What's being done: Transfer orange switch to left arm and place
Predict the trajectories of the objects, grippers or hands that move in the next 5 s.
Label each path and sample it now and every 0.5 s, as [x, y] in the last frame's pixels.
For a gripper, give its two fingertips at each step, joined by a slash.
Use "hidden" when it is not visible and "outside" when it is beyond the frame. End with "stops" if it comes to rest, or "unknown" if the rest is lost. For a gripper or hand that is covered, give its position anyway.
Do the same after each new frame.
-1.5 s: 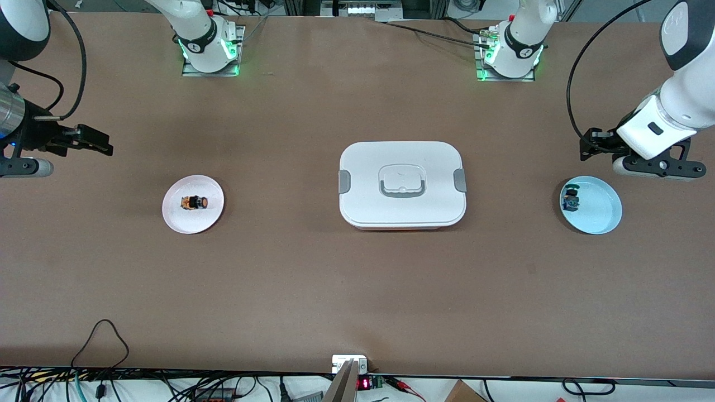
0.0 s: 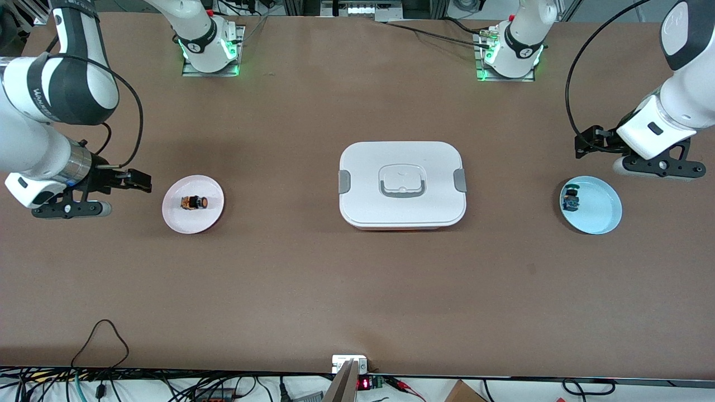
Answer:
robot's right gripper: [111, 190]/[148, 188] [101, 179]/[140, 176] [77, 169]/[118, 168] [77, 167]/[118, 166] [87, 165]/[128, 162] [87, 165]/[128, 162] [86, 165]/[127, 162] [80, 165]/[122, 163] [71, 167]/[114, 165] [80, 175]/[122, 174] [112, 200]/[150, 198]

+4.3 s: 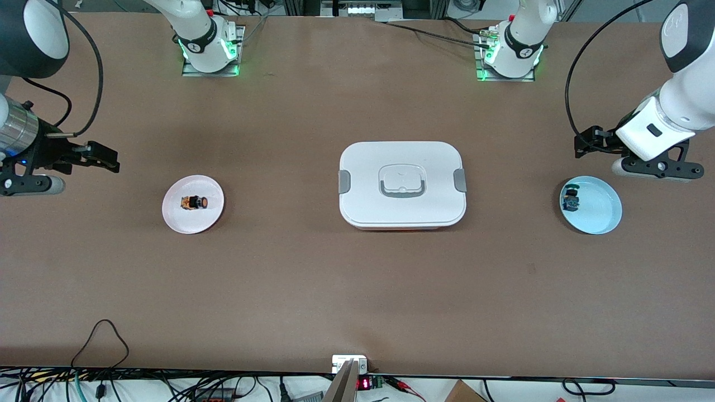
orange and black switch: [194, 202] [194, 202] [194, 202] [194, 202] [194, 202] [194, 202] [194, 202] [192, 203] [186, 206] [175, 216] [209, 201]
robot's right gripper: [73, 170]/[116, 168] [89, 187]/[130, 186] [134, 206]/[170, 204] [161, 200]/[192, 199] [172, 197]/[201, 196] [177, 201]/[205, 200] [179, 203]/[207, 202] [184, 204]/[204, 203] [180, 211]/[202, 207] [164, 224]/[189, 214] [203, 209]/[228, 192]

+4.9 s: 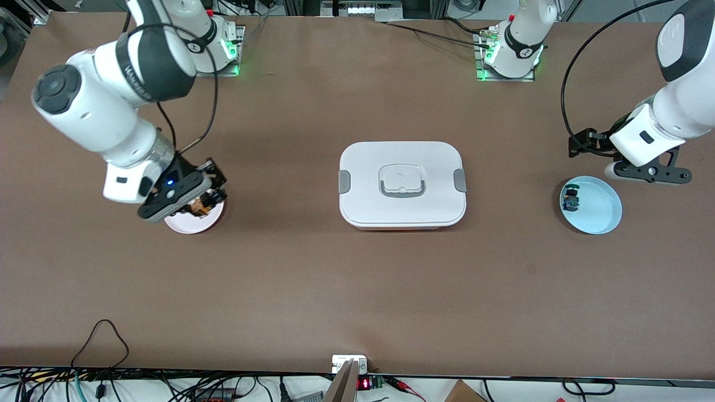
orange and black switch: [202, 204] [246, 185] [290, 169] [334, 153] [378, 137] [380, 136] [381, 135] [381, 135] [384, 135] [424, 149] hidden
robot's left gripper: [571, 154]/[612, 159] [541, 128]/[570, 136] [508, 130]/[517, 141] [447, 139]/[441, 148] [393, 131]/[388, 145] [392, 137]/[389, 149] [382, 135]/[381, 142] [382, 135]/[380, 142] [381, 135]/[381, 142] [411, 142]/[417, 152] [476, 154]/[485, 165]
robot's right gripper: [195, 213]/[220, 196] [240, 198]/[261, 174] [307, 181]/[315, 150] [362, 160]/[365, 126] [384, 155]/[386, 120] [386, 153]/[388, 118] [386, 153]/[388, 118] [386, 153]/[388, 118] [382, 158]/[384, 112] [364, 171]/[367, 124] [298, 193]/[300, 149]

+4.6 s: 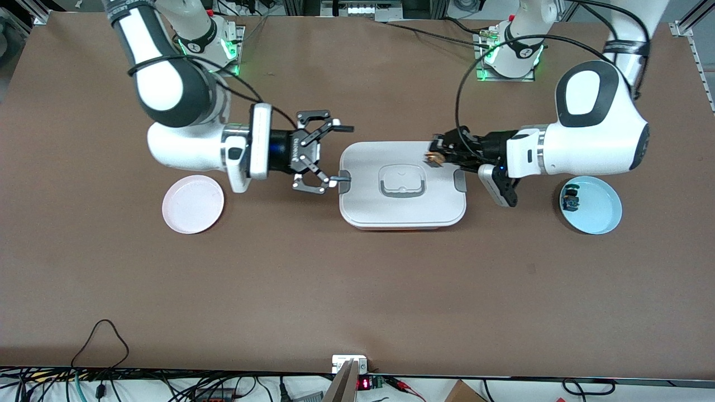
orange and black switch: [436, 153] hidden hidden hidden hidden hidden [597, 201] stops
robot's left gripper: [428, 147]/[435, 156] [490, 157]/[498, 169] [563, 171]/[568, 185] [609, 190]/[610, 203] [605, 199]/[604, 211] [599, 199]/[598, 211] [596, 191]/[595, 212] [606, 167]/[604, 198] [612, 134]/[624, 166] [587, 120]/[621, 144] [595, 149]/[642, 158]
robot's right gripper: [352, 176]/[355, 130] [282, 196]/[285, 153] [254, 179]/[267, 149] [202, 166]/[227, 153] [128, 166]/[166, 158] [44, 171]/[90, 170] [48, 160]/[92, 160] [50, 162]/[93, 163] [45, 157]/[89, 158] [55, 158]/[100, 158] [52, 156]/[96, 156]

